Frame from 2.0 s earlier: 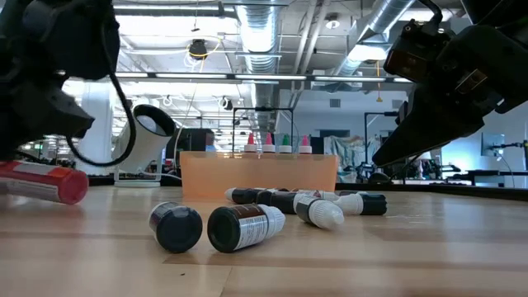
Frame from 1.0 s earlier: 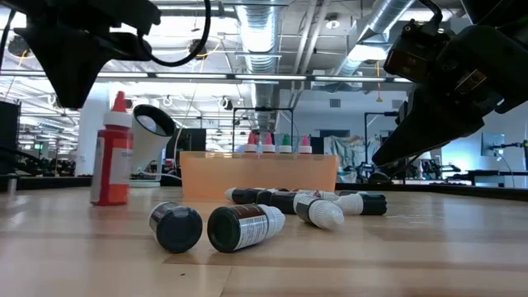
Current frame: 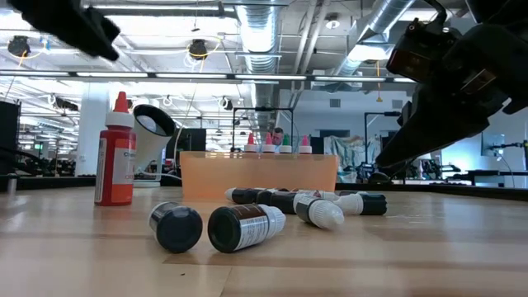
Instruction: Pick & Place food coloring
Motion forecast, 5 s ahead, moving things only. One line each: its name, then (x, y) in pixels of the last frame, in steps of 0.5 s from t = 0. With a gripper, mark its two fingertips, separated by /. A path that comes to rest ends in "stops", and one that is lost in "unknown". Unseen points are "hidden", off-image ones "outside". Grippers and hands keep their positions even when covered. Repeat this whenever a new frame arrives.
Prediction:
large red food coloring bottle: (116, 153) (116, 153) (116, 153) (116, 153) (116, 153) (116, 153) (116, 153) (116, 153) (124, 145) (179, 87) (213, 93)
robot's left gripper: (117, 59)/(114, 57) (127, 99)/(112, 86) (125, 113)/(103, 98) (126, 112)/(105, 96) (126, 112)/(103, 97) (128, 111)/(102, 98) (139, 120)/(113, 110) (134, 119)/(121, 114) (138, 116)/(126, 111) (183, 51)/(179, 46) (218, 67)/(223, 66)

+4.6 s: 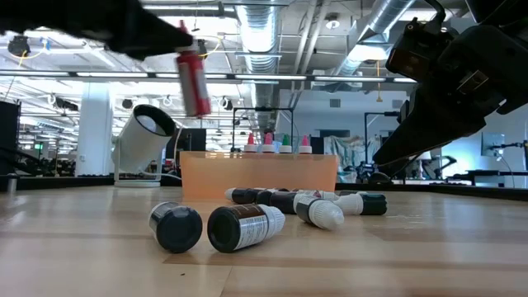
large red food coloring bottle: (192, 73) (219, 97) (219, 142) (225, 160) (226, 164) stops
robot's left gripper: (195, 44)/(194, 40) (221, 76)/(225, 75) (223, 120)/(228, 120) (228, 143)/(233, 143) (229, 144)/(234, 144) (228, 144)/(233, 144) (228, 135)/(235, 135) (228, 74)/(231, 69) (142, 28)/(115, 7) (138, 34)/(110, 17) (144, 34)/(118, 19)
robot's right gripper: (375, 163)/(375, 163) (375, 162)/(375, 162) (375, 162)/(374, 162) (375, 162)/(375, 162) (375, 162)/(375, 162) (375, 162)/(375, 162) (375, 162)/(375, 162) (375, 162)/(375, 162) (366, 156)/(365, 157) (361, 159)/(360, 162) (350, 197)/(351, 196)

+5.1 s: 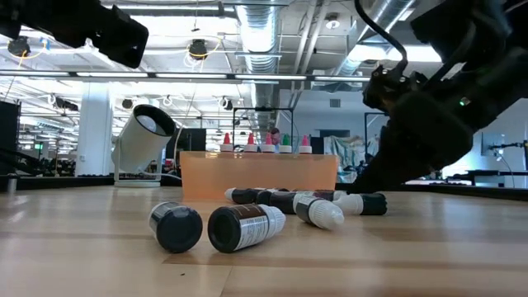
small purple food coloring bottle: (316, 197) (318, 197) (318, 197) (319, 197) (321, 197) (327, 197) (321, 190) (300, 158) (278, 131) (277, 139) (280, 146)
robot's left gripper: (144, 34)/(119, 20) (146, 37)/(122, 23) (146, 37)/(122, 23) (146, 37)/(122, 23) (144, 43)/(120, 29) (144, 46)/(120, 33) stops
robot's right gripper: (349, 197)/(350, 196) (343, 193)/(345, 193) (326, 181)/(334, 186) (318, 203)/(328, 205) (327, 211)/(332, 208) (334, 213)/(336, 211) (318, 199)/(318, 197) (300, 162)/(301, 158) (271, 125)/(274, 122) (273, 139)/(278, 136) (279, 144)/(283, 140)

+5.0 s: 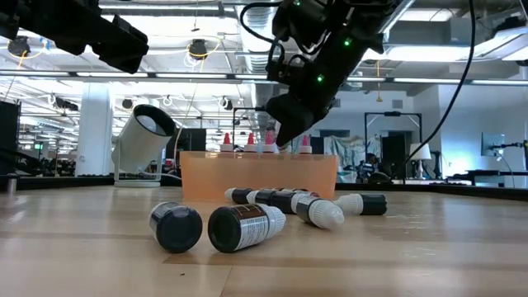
robot's left gripper: (146, 47)/(123, 35) (148, 49)/(127, 37) (153, 49)/(133, 37) (184, 84)/(165, 79) (243, 160)/(232, 167) (237, 184)/(226, 191) (236, 187)/(225, 192) (237, 186)/(227, 191) (238, 195)/(228, 201) (226, 200)/(215, 207) (224, 198)/(212, 206)
robot's right gripper: (279, 144)/(283, 140) (277, 145)/(282, 142) (280, 132)/(288, 127) (325, 49)/(324, 53) (362, 45)/(359, 47) (360, 48)/(357, 49) (357, 49)/(355, 51) stops

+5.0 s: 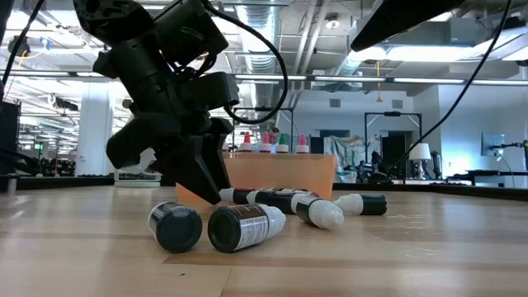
orange plastic bin: (255, 177) (253, 177) (253, 177) (252, 177) (251, 177) (245, 177) (243, 177) (241, 177) (244, 177) (250, 176) (253, 176)
robot's left gripper: (224, 198)/(212, 206) (229, 191)/(219, 199) (230, 190)/(224, 195) (231, 190)/(223, 195) (230, 189)/(225, 193) (226, 188)/(223, 193) (215, 189)/(210, 199) (230, 182)/(228, 191) (240, 177)/(240, 184) (250, 170)/(253, 175) (257, 164)/(261, 168)

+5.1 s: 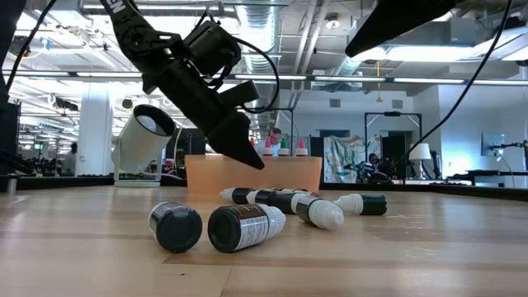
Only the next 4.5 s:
robot's left gripper: (258, 163)/(262, 167) (263, 159)/(268, 161) (272, 159)/(270, 161) (242, 186)/(231, 187) (237, 191)/(225, 194) (240, 203)/(229, 207) (231, 217)/(219, 222) (219, 211)/(207, 216) (217, 210)/(209, 213) (212, 198)/(206, 200)

